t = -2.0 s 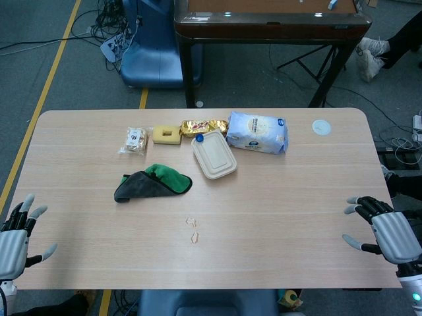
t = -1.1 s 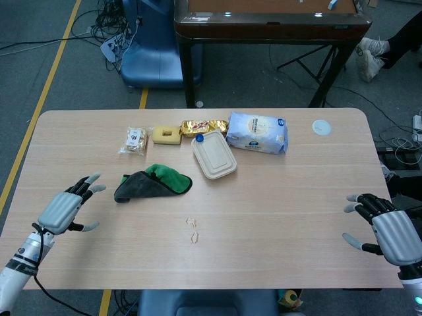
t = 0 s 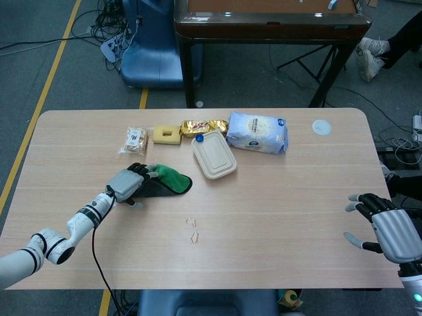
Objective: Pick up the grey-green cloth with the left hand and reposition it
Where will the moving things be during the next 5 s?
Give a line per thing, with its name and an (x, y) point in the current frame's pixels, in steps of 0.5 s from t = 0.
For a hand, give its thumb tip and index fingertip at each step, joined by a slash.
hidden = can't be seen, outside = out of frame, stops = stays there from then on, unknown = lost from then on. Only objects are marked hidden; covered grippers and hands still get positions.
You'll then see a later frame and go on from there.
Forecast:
grey-green cloth: (154, 183) (154, 183) (149, 188) (152, 196) (155, 201) (163, 209) (170, 230) (164, 240) (173, 241) (180, 235) (180, 225)
left robot hand: (142, 205)/(158, 174) (141, 201)/(155, 174) (137, 203)/(144, 179) (146, 210)/(151, 188) (153, 213)/(157, 195) (159, 219)/(162, 199) (164, 239)/(171, 219) (156, 249)/(166, 232) (166, 251)/(177, 234) (177, 242)/(187, 224) (180, 229)/(187, 213)

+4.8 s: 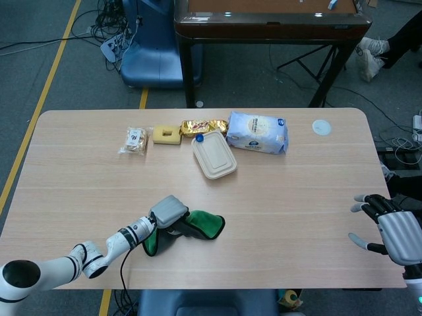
grey-green cloth: (182, 230) (178, 217) (187, 240) (183, 232) (175, 219) (170, 209) (176, 225) (180, 230) (174, 200) (170, 179) (175, 181)
left robot hand: (181, 233)/(189, 217) (178, 224)/(184, 207) (185, 252)/(196, 236) (183, 239)/(190, 222) (175, 222)/(181, 206) (169, 215)/(174, 200) (177, 237)/(183, 221) (181, 241)/(187, 224) (175, 209)/(175, 190) (165, 189)/(169, 160) (158, 189)/(164, 150)

